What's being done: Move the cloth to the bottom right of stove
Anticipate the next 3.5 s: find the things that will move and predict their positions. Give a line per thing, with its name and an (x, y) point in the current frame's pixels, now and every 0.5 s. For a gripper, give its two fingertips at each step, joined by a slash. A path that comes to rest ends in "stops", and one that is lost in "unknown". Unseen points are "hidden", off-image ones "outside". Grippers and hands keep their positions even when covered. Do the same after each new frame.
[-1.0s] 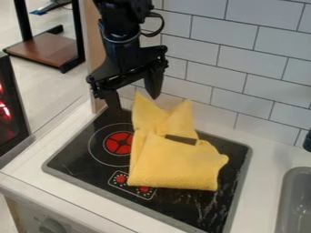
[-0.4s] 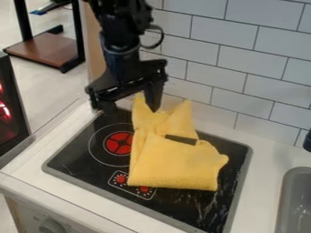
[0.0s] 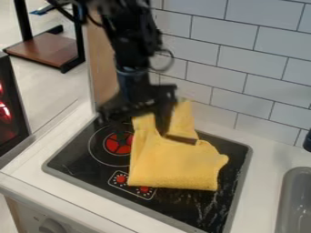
yellow cloth: (172, 150) (172, 150) (172, 151) (173, 157) (180, 177) (184, 196) (183, 201) (184, 199)
black robot gripper: (122, 145)/(162, 136) (143, 166)/(181, 158) (149, 176)/(184, 167) (149, 183)/(186, 175) (152, 207)/(194, 200) (152, 229)/(197, 225) (147, 231)/(195, 231) (156, 224)/(207, 218)

